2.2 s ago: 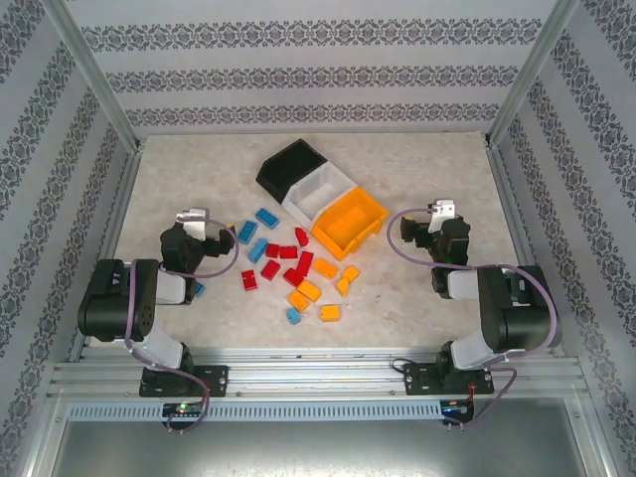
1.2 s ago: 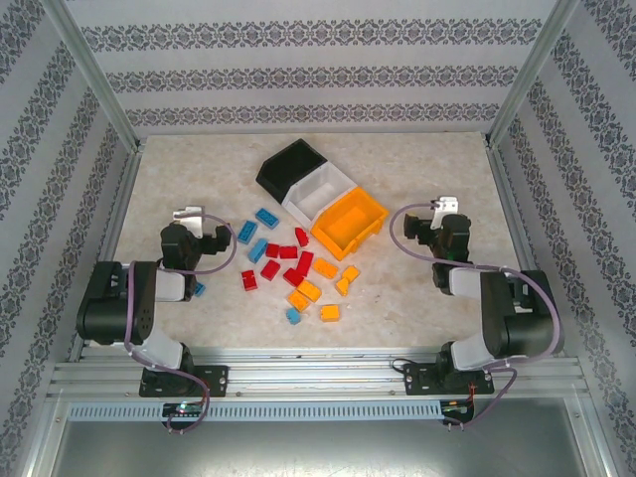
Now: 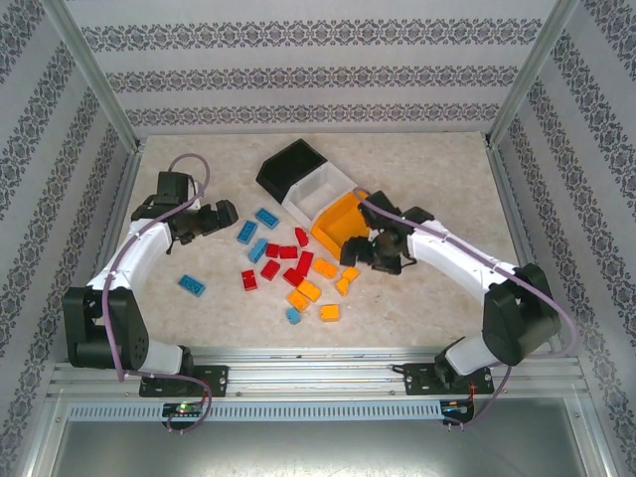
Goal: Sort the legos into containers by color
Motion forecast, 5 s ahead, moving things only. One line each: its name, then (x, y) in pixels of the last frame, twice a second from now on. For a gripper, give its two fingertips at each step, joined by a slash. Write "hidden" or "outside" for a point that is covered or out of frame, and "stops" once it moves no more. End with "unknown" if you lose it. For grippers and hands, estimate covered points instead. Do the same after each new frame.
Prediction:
small orange sloped brick: (342, 286) (342, 286) (344, 286) (346, 285) hidden hidden (349, 219) (347, 220) stops
robot's left gripper: (202, 230)/(232, 217) (206, 237)/(235, 224) (205, 243)/(234, 229) (206, 247)/(234, 232) (208, 247)/(236, 231) (213, 242)/(239, 226) (213, 243)/(240, 228) (212, 244)/(240, 230) (212, 243)/(239, 230) (211, 244)/(238, 229) (226, 259)/(253, 244)
robot's right gripper: (348, 262)/(378, 268) (335, 294)/(355, 293) (334, 290)/(350, 289) (338, 289)/(348, 288) (346, 284)/(356, 284) (351, 231)/(360, 232) (342, 219)/(351, 220) (342, 218)/(351, 219) (342, 218)/(357, 220) (348, 198)/(367, 201) (336, 241)/(361, 241)

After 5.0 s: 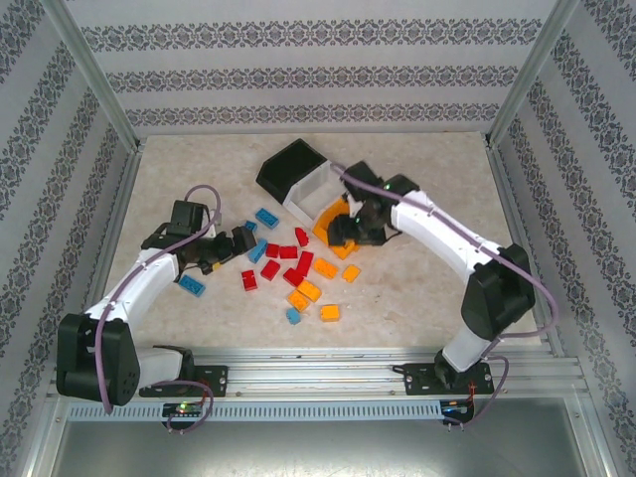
square orange brick: (330, 313) (330, 313) (330, 313) (333, 313) (340, 301) hidden (357, 210) (364, 215) stops
robot's left gripper: (226, 259)/(253, 244) (237, 257)/(259, 237) (238, 257)/(259, 236) (238, 257)/(259, 237) (237, 257)/(259, 237) (236, 241)/(259, 224) (228, 253)/(255, 238) (228, 253)/(255, 239) (221, 254)/(250, 241) (184, 281)/(215, 258) (184, 306)/(205, 282)
robot's right gripper: (336, 242)/(360, 243) (326, 296)/(351, 293) (320, 312)/(345, 307) (323, 319)/(343, 314) (330, 305)/(344, 302) (346, 212)/(361, 214) (344, 215)/(357, 216) (347, 214)/(367, 216) (351, 193)/(373, 197) (345, 210)/(366, 215) (338, 218)/(355, 222)

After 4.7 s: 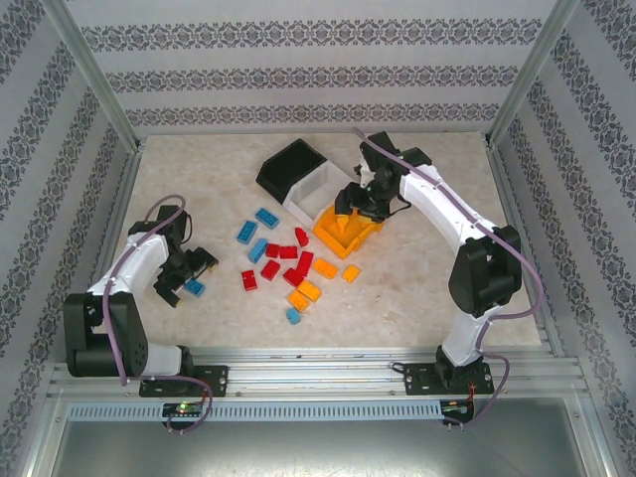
long blue brick: (192, 285) (192, 285) (193, 274) (194, 255) (254, 183) (307, 174) (333, 192) stops
long blue brick: (246, 232) (246, 232) (246, 232) (246, 232) (246, 232) (246, 232) (246, 232) (246, 232) (246, 232) (246, 232) (256, 220)
robot's left gripper: (183, 298)/(209, 272) (186, 303)/(203, 282) (189, 292)/(197, 283) (192, 260)/(199, 251) (250, 184)/(258, 177) (303, 173)/(312, 169) (306, 185)/(322, 178) (263, 197)/(285, 195) (235, 228)/(257, 228) (238, 232)/(256, 231) (242, 236)/(251, 235)
robot's right gripper: (340, 214)/(359, 220) (331, 221)/(347, 226) (320, 231)/(334, 234) (356, 238)/(369, 243) (371, 219)/(384, 227) (381, 225)/(394, 234) (384, 230)/(400, 240) (376, 232)/(392, 242) (367, 229)/(385, 239) stops

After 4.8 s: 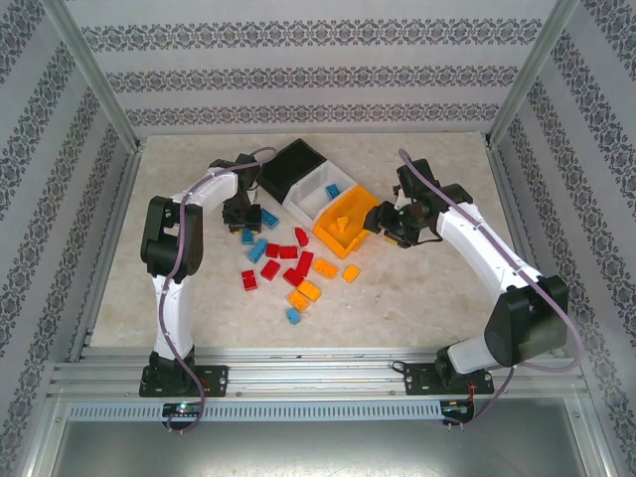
long blue brick: (246, 232) (271, 202) (293, 181) (304, 196) (313, 208) stops
red brick: (248, 280) (248, 280) (248, 280) (248, 280) (248, 280) (248, 280) (248, 280) (249, 279) (249, 272) (249, 265) (271, 181)
robot's left gripper: (243, 234)/(253, 233) (247, 221)/(256, 219) (298, 174)/(304, 168) (308, 174)/(319, 165) (306, 180)/(319, 171) (272, 204)/(289, 200) (249, 254)/(267, 251) (240, 270)/(258, 266) (240, 286)/(257, 279) (246, 267)/(255, 264) (271, 171)/(280, 167)
robot's right gripper: (368, 229)/(385, 239) (371, 228)/(389, 237) (378, 230)/(395, 240) (385, 232)/(402, 244) (383, 232)/(401, 244) (375, 238)/(393, 249) (346, 268)/(367, 269) (342, 275)/(363, 273) (342, 275)/(363, 273) (344, 274)/(365, 272) (361, 265)/(382, 266)

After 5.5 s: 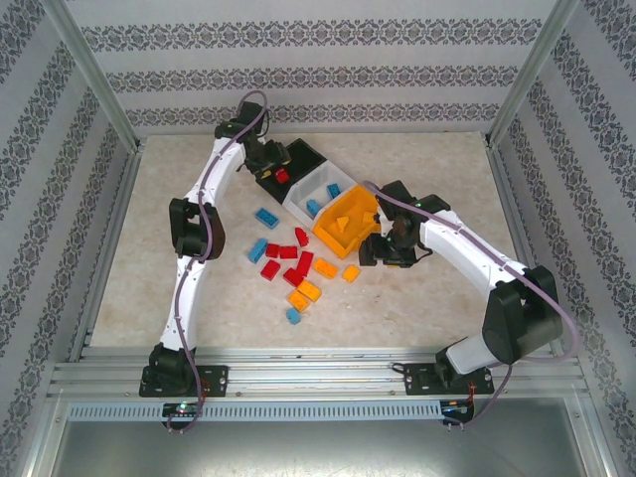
red brick: (288, 252) (288, 252) (288, 252) (288, 252) (288, 252) (287, 252) (283, 232) (281, 203) (279, 176) (285, 171) (293, 170)
robot's left gripper: (269, 172)/(284, 163) (255, 179)/(284, 167) (246, 250)/(279, 243) (272, 243)/(298, 245) (278, 248)/(299, 250) (279, 254)/(298, 256) (280, 243)/(296, 244) (265, 171)/(280, 168) (270, 175)/(284, 170) (275, 172)/(289, 167) (276, 172)/(294, 164)
robot's right gripper: (366, 263)/(388, 265) (365, 264)/(386, 265) (359, 266)/(380, 267) (357, 266)/(379, 267) (358, 265)/(379, 266) (357, 266)/(379, 267) (357, 266)/(379, 267) (358, 266)/(380, 267) (365, 269)/(387, 270) (370, 273)/(393, 274) (373, 274)/(396, 275)

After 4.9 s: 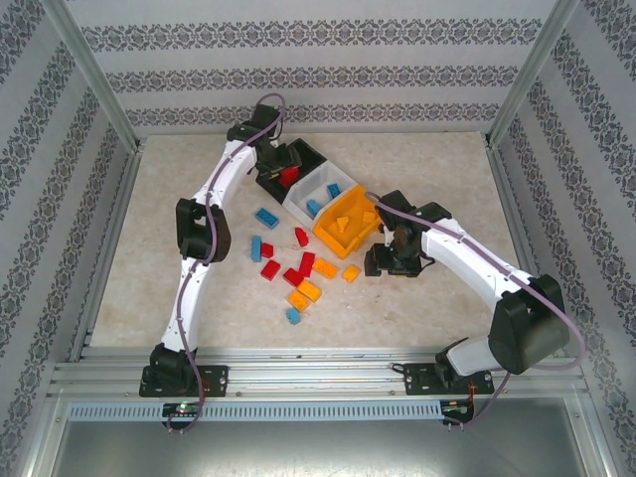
red brick: (290, 171) (306, 168) (306, 168) (306, 168) (306, 168) (307, 170) (307, 170) (307, 170) (307, 170) (307, 170) hidden
small orange brick: (351, 273) (351, 273) (351, 273) (351, 273) (353, 275) (362, 265) hidden (360, 217) (359, 233) hidden hidden
robot's left gripper: (276, 173)/(293, 165) (276, 173)/(294, 165) (261, 188)/(282, 181) (247, 215)/(269, 208) (248, 213)/(269, 205) (248, 214)/(270, 205) (242, 229)/(266, 224) (263, 268)/(287, 267) (283, 264)/(306, 263) (294, 244)/(316, 243) (288, 235)/(306, 234)
robot's right gripper: (373, 274)/(396, 275) (371, 276)/(394, 276) (348, 275)/(371, 272) (342, 278)/(363, 270) (343, 277)/(358, 271) (352, 265)/(368, 263) (349, 211)/(366, 211) (348, 213)/(368, 213) (357, 213)/(379, 214) (357, 247)/(378, 249) (359, 243)/(381, 245)

